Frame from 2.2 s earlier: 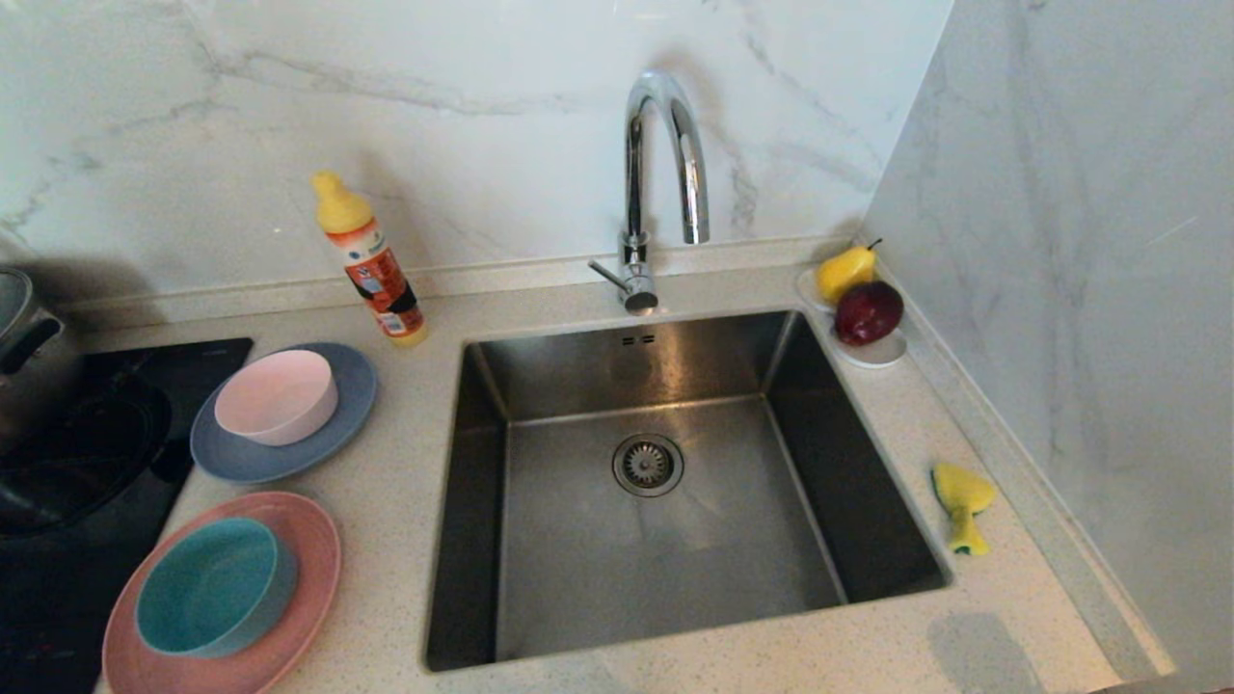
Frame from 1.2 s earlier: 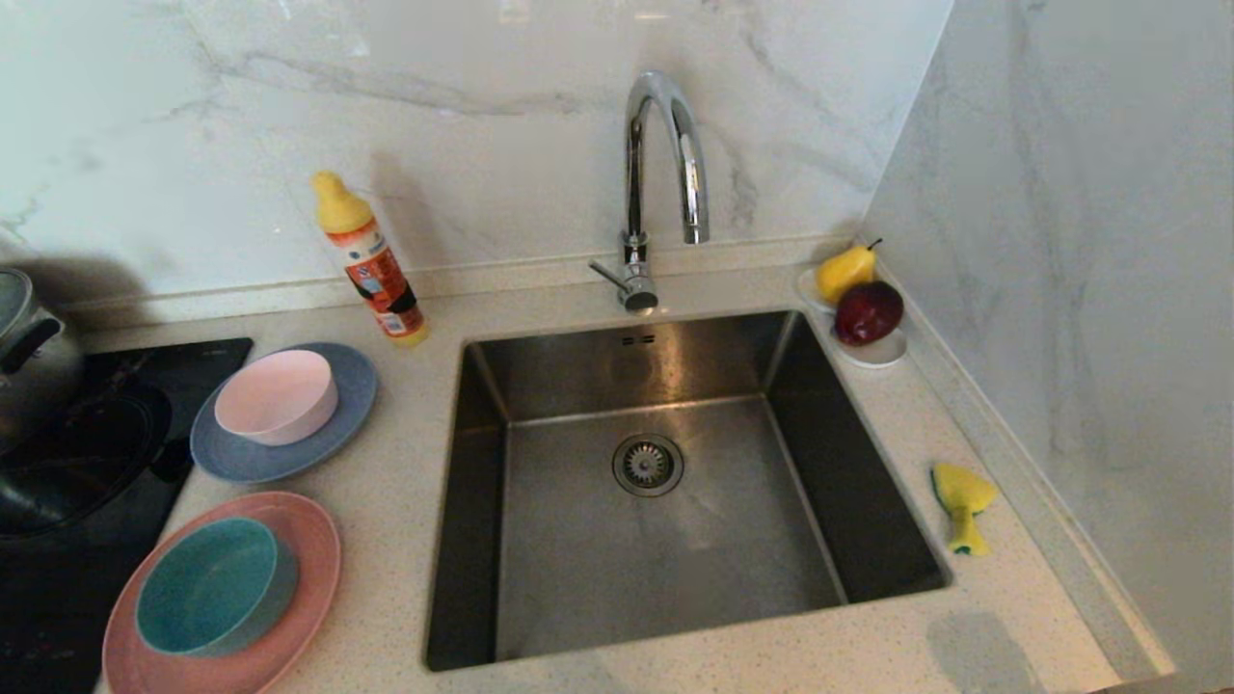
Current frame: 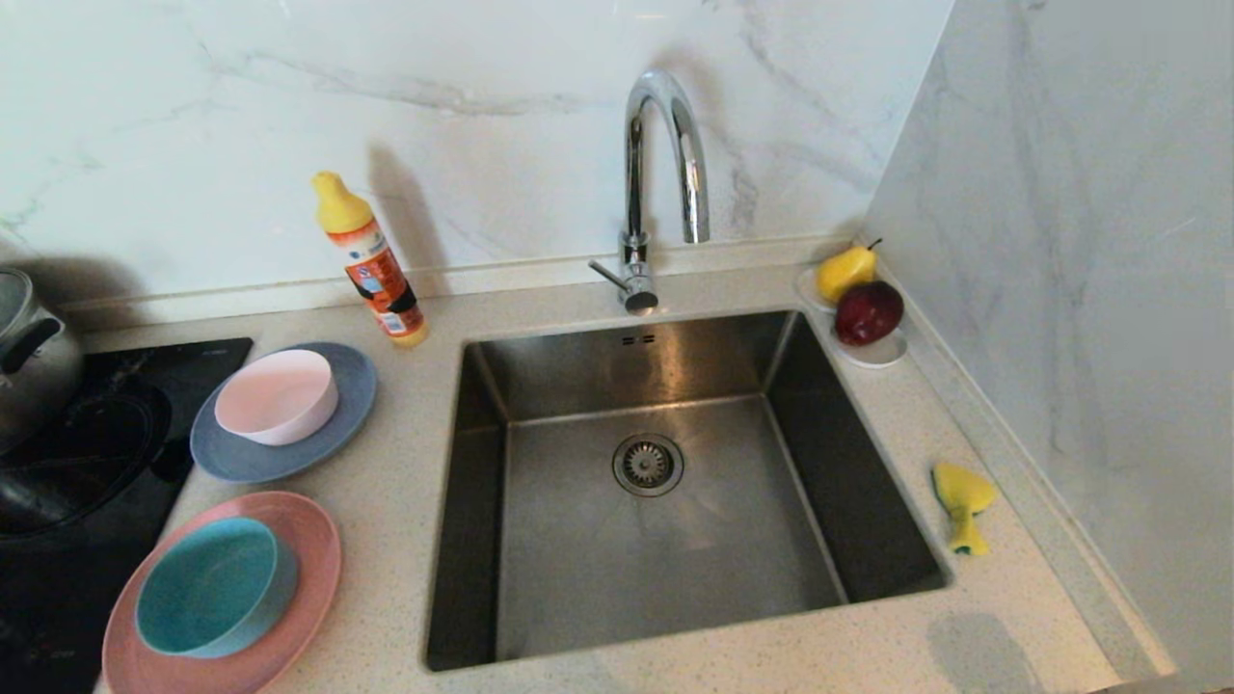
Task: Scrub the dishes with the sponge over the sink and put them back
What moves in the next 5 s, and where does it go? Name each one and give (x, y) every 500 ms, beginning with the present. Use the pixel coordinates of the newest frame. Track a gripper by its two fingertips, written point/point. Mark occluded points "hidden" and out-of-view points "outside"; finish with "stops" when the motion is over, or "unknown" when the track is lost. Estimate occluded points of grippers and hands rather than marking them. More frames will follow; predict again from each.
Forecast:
orange dish soap bottle with yellow cap: (368, 260) (368, 260) (368, 260) (368, 260) (368, 260) (368, 260) (368, 260) (371, 255) (380, 245) (393, 237) (391, 234)
robot's left gripper: (1, 638)/(3, 638) (217, 414)/(219, 414) (330, 360)/(355, 357) (331, 347)/(396, 342) (338, 336)/(414, 328) (346, 309)/(425, 300) (347, 295)/(425, 285) (357, 289)/(431, 278) (366, 284)/(437, 274) (373, 269)/(426, 261) (383, 264)/(418, 258)

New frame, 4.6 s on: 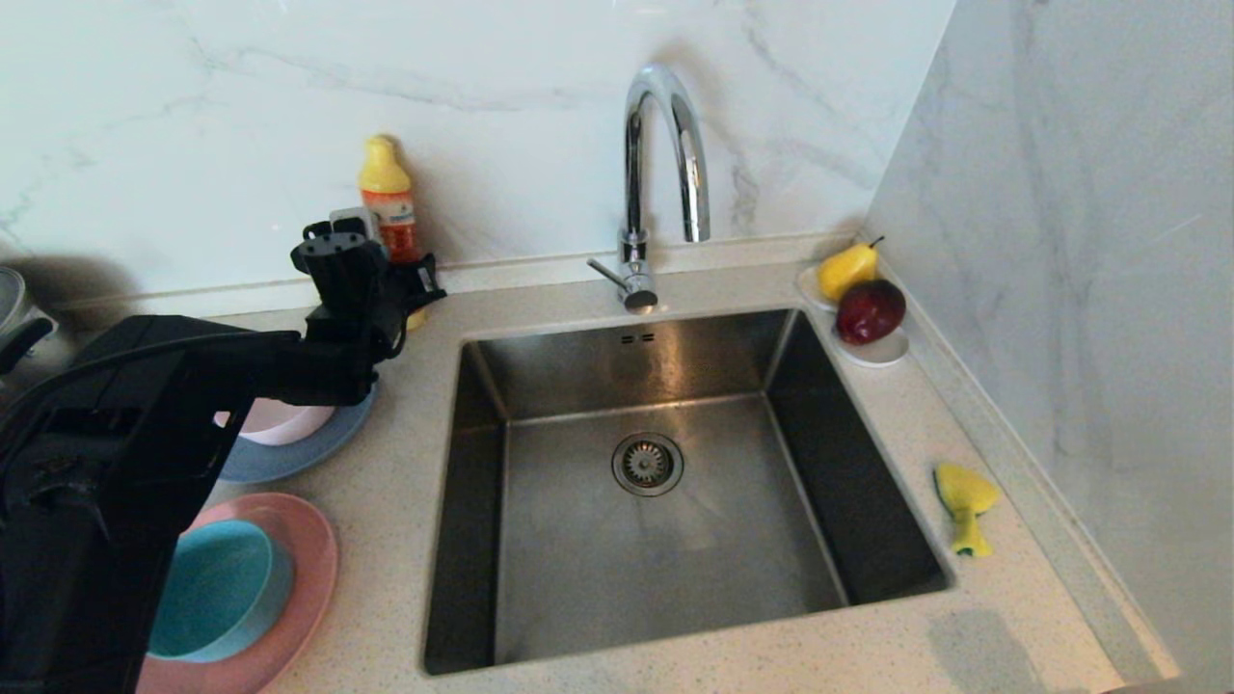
orange dish soap bottle with yellow cap: (395, 235) (390, 233) (340, 182) (287, 128) (232, 71) (211, 21) (349, 25) (575, 34) (762, 50) (923, 107) (1010, 227)
robot's left gripper: (377, 265)/(422, 258) (381, 263)/(417, 257) (357, 233)/(395, 226) (322, 194)/(367, 184) (262, 134)/(326, 130) (240, 33)/(321, 56) outside/(463, 4) outside/(670, 26) (712, 21)/(800, 65) (827, 109)/(916, 162) (879, 243)/(948, 302)

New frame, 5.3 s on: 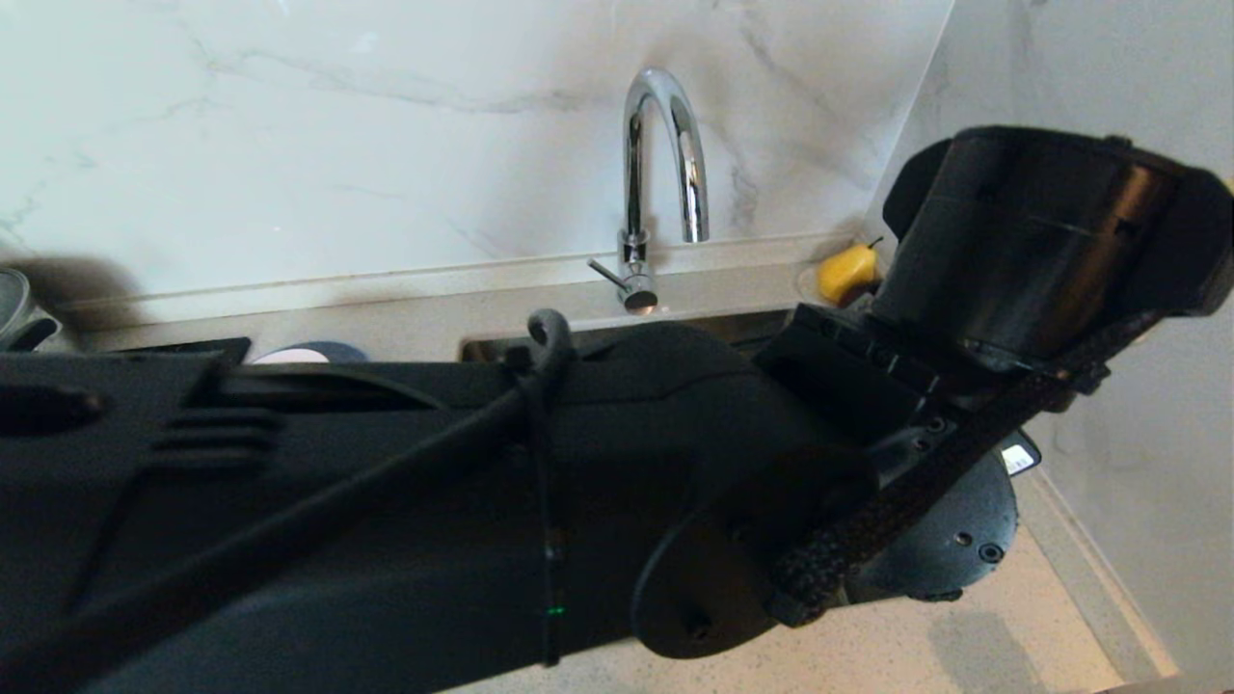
orange dish soap bottle with yellow cap: (1022, 322) (988, 392) (954, 461) (918, 501) (897, 517) (879, 528) (870, 532) (865, 536) (863, 539) (861, 533) (855, 522)
robot's left gripper: (889, 327)/(942, 386) (882, 404)/(919, 461) (863, 446)/(886, 502) (830, 466)/(847, 517) (819, 479)/(830, 528) (807, 489)/(815, 537) (805, 495)/(810, 542) (802, 499)/(807, 546) (797, 502)/(802, 548) (796, 499)/(801, 544) (790, 479)/(797, 523)

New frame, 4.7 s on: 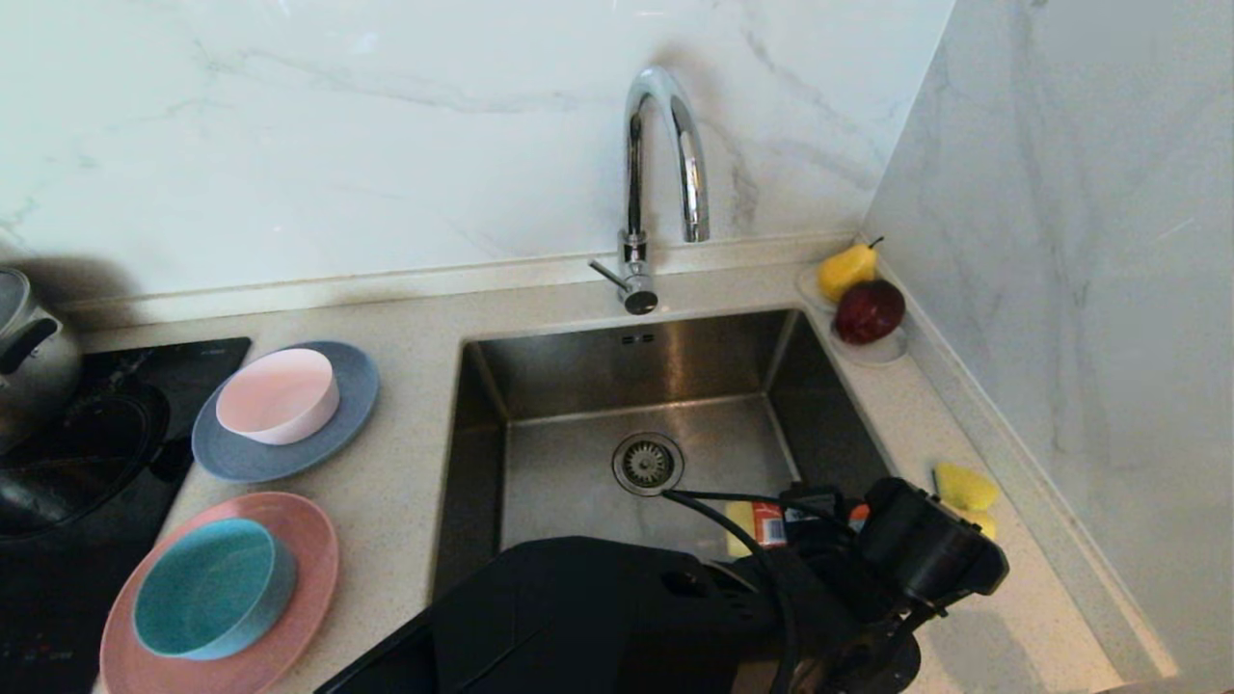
orange dish soap bottle with yellow cap: (860, 528) (852, 519) (852, 519) (852, 519) (865, 499) (886, 420) (899, 302) (900, 121) (796, 51) (622, 16) (423, 4)
robot's left gripper: (796, 485)/(803, 530) (788, 479)/(795, 522) (789, 477)/(794, 520) (790, 478)/(795, 521) (799, 461)/(808, 503) (813, 394)/(833, 434) (802, 291)/(839, 326) (786, 157)/(841, 195) (734, 22)/(813, 56) outside outside

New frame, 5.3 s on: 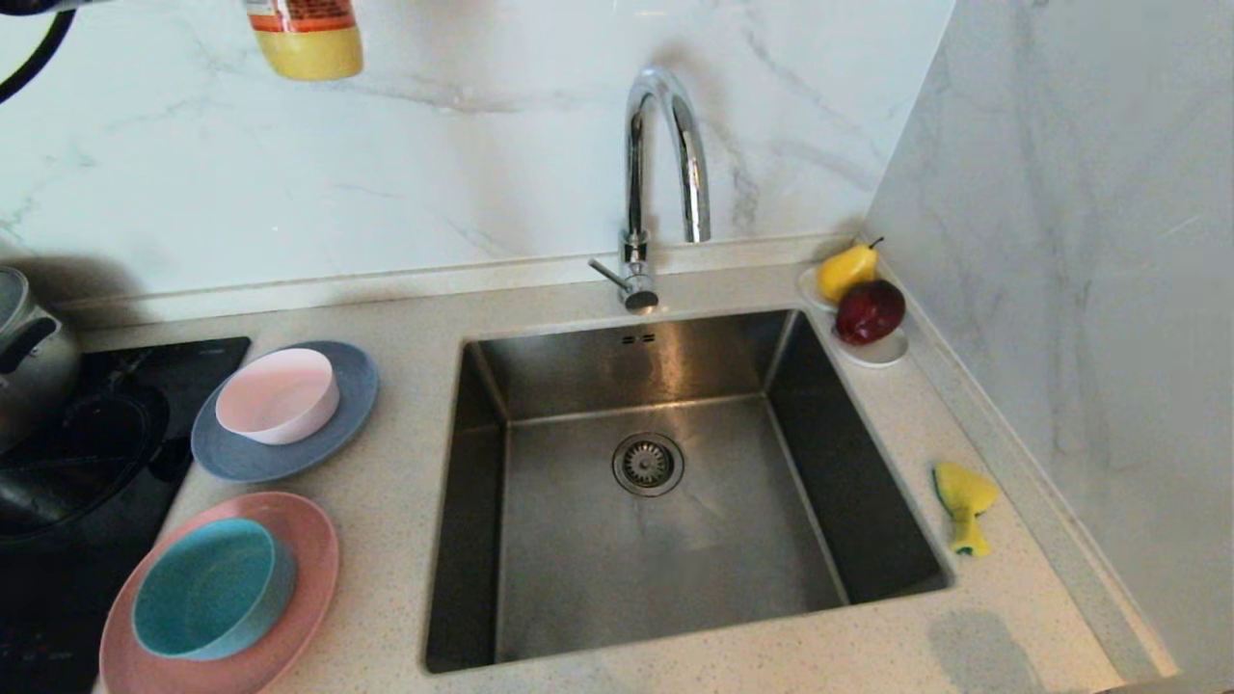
orange dish soap bottle with yellow cap: (285, 2) (220, 15) (213, 66) (223, 126) (288, 205) (344, 264) (346, 251) (351, 229) (365, 225) (376, 239) (377, 246)
pink bowl: (276, 395) (276, 395) (276, 395) (276, 395) (276, 394) (278, 387) (288, 372) (295, 363) stops
robot's left gripper: outside (225, 38)/(294, 23) (238, 132)/(300, 119) (233, 190)/(290, 176) (294, 259)/(341, 246) (334, 296)/(374, 282) (340, 284)/(379, 270) (329, 250)/(370, 235) (358, 260)/(396, 246) (366, 266)/(403, 252) (367, 274)/(404, 260)

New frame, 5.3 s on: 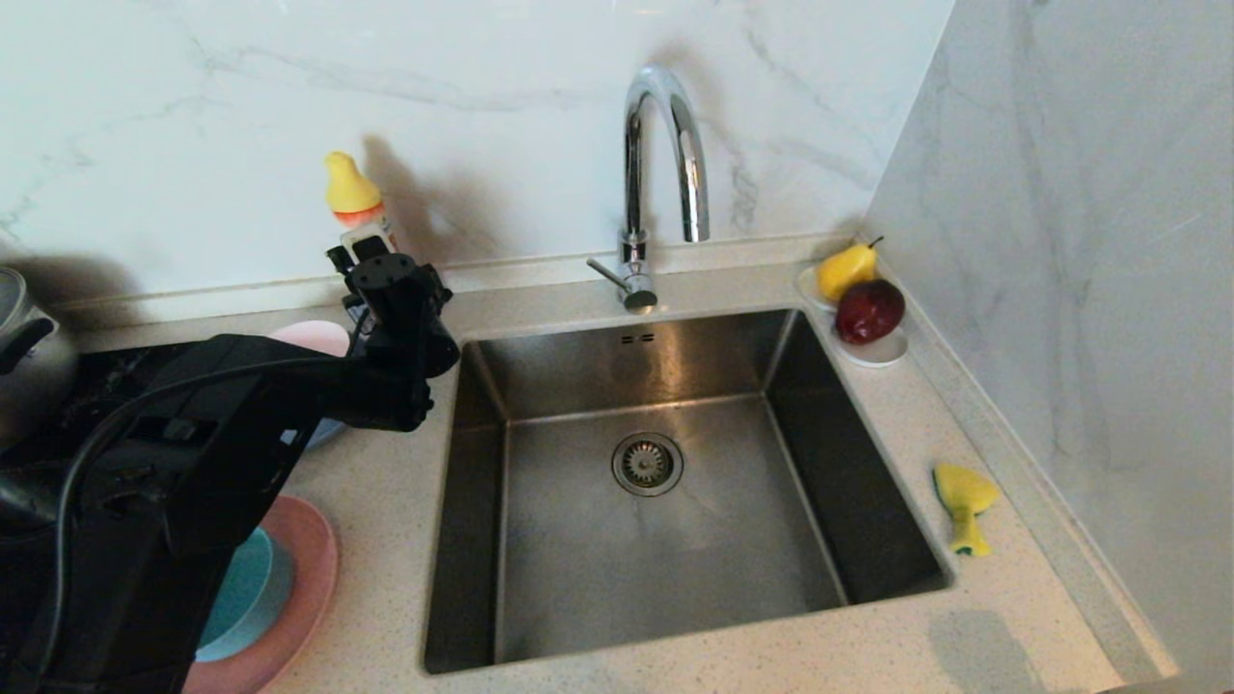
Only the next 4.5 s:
robot's left gripper: (359, 276)/(395, 262) (356, 280)/(396, 265) (343, 280)/(404, 255) (317, 249)/(391, 219) (264, 196)/(355, 162) (153, 79)/(221, 57) (98, 26)/(100, 25) (289, 190)/(290, 189) (468, 195)/(469, 195) (536, 226)/(537, 226)

